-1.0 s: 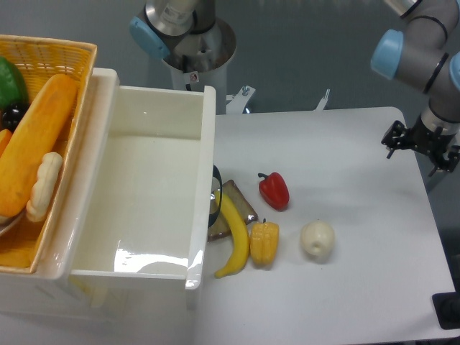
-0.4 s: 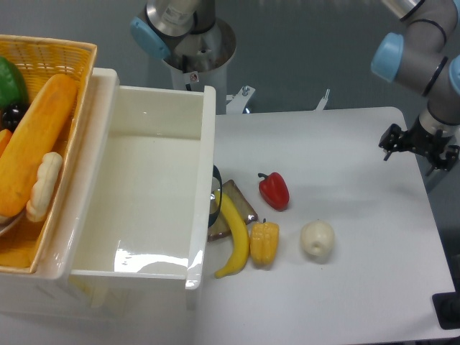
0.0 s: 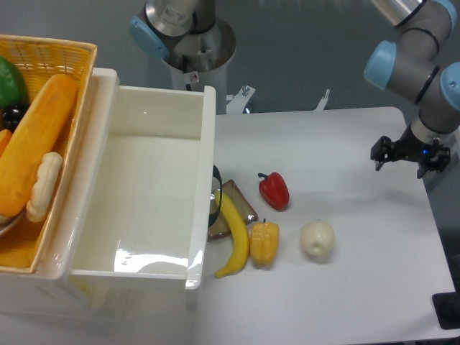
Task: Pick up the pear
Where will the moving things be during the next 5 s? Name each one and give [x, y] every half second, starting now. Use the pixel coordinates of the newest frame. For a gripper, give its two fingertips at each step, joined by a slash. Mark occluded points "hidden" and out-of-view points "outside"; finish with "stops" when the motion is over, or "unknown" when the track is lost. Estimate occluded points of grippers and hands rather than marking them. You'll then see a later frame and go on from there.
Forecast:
pale pear: [318, 239] [318, 239] [318, 239] [318, 239] [318, 239] [318, 239] [318, 239] [318, 239] [318, 239] [319, 239] [328, 235]
gripper: [417, 173]/[379, 167] [412, 185]/[374, 181] [403, 197]/[365, 192] [398, 201]/[360, 196] [393, 205]/[356, 199] [372, 219]/[335, 213] [349, 232]/[311, 224] [340, 237]/[303, 229] [335, 240]/[299, 232] [331, 238]/[305, 232] [330, 235]/[316, 232]

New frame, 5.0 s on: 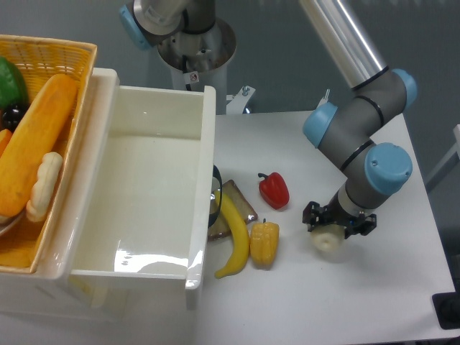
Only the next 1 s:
pale pear: [328, 235] [358, 223] [388, 211]
gripper: [330, 235]/[316, 232] [362, 224]/[356, 222] [391, 212]/[384, 210]

